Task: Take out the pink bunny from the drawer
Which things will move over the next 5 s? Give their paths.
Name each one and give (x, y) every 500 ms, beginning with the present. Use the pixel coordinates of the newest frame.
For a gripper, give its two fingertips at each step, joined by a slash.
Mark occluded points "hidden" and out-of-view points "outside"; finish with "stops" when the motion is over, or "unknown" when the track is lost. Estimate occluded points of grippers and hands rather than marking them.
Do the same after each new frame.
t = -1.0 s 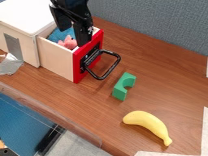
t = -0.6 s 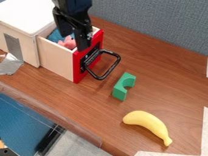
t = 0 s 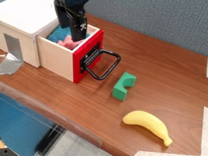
pink plush bunny: (73, 44) (73, 44) (73, 44) (73, 44) (74, 37) (74, 28) (75, 20) (92, 23) (120, 33) (144, 56) (169, 68)
black robot gripper: (79, 40)/(65, 26) (78, 38)/(66, 25) (76, 42)/(66, 28) (75, 47)/(65, 32) (76, 40)/(67, 28) (77, 31)/(70, 23) (78, 22)/(73, 17) (94, 24)/(91, 20) (121, 35)/(117, 30) (146, 59)/(142, 54) (171, 71)/(169, 65)

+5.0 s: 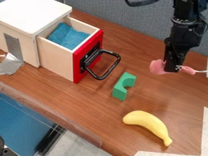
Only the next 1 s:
pink plush bunny: (169, 68) (178, 69) (175, 80)
black robot gripper: (171, 71)/(169, 65) (180, 71)/(177, 64) (177, 78)/(172, 64)

